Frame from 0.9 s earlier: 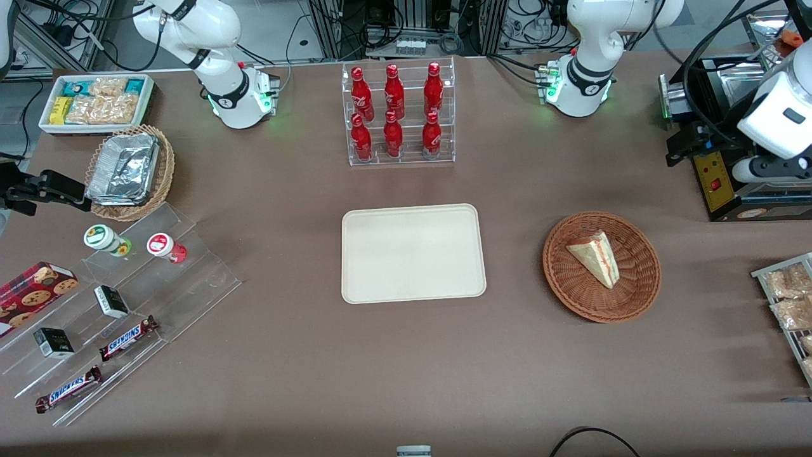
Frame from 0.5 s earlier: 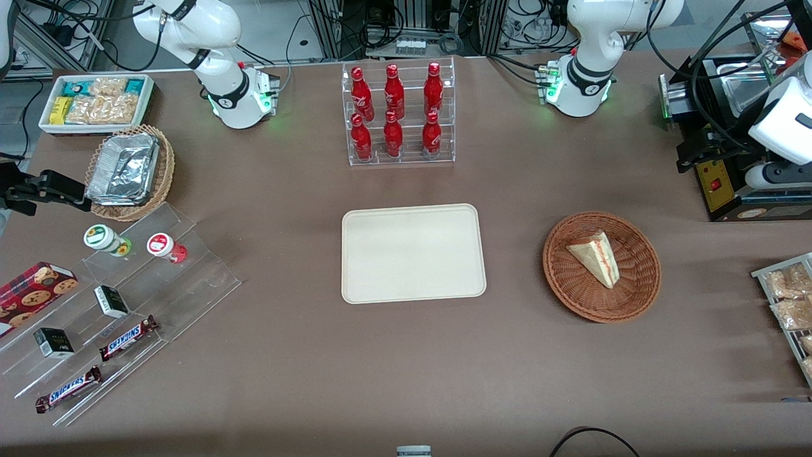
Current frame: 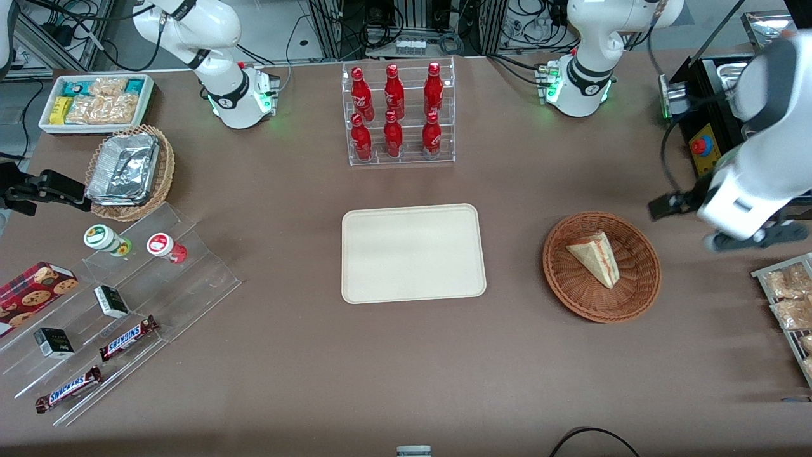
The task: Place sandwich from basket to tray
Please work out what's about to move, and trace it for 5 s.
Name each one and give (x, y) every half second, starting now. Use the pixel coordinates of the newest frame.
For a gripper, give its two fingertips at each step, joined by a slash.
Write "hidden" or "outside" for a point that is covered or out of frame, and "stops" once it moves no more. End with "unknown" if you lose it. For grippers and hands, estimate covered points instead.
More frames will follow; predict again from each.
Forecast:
wrapped triangular sandwich: (595, 258) (595, 258) (595, 258) (596, 257) (600, 255) (607, 250) (561, 245) (463, 249) (419, 249) (409, 251) (409, 251)
gripper: (654, 216)/(703, 208) (614, 260)/(645, 238) (593, 264)/(618, 241) (585, 260)/(608, 238) (585, 259)/(600, 245) (603, 242)/(612, 235) (560, 229)/(567, 226) (455, 225)/(463, 224) (419, 237)/(426, 237) (407, 240)/(413, 240) (401, 241)/(420, 241)

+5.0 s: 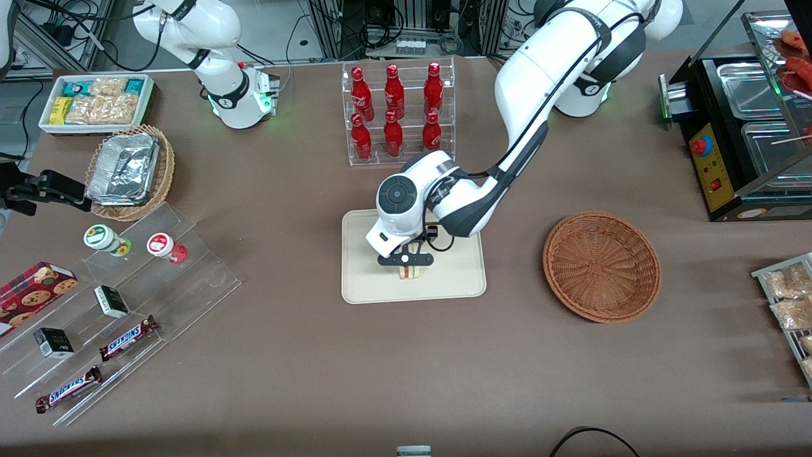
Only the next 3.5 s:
gripper: (401, 241)/(420, 241) (415, 240)/(454, 234) (501, 227)/(546, 212) (581, 219)/(631, 206) (630, 202)/(680, 191) (656, 176)/(708, 168) (656, 168)/(708, 163) (645, 192)/(698, 190)

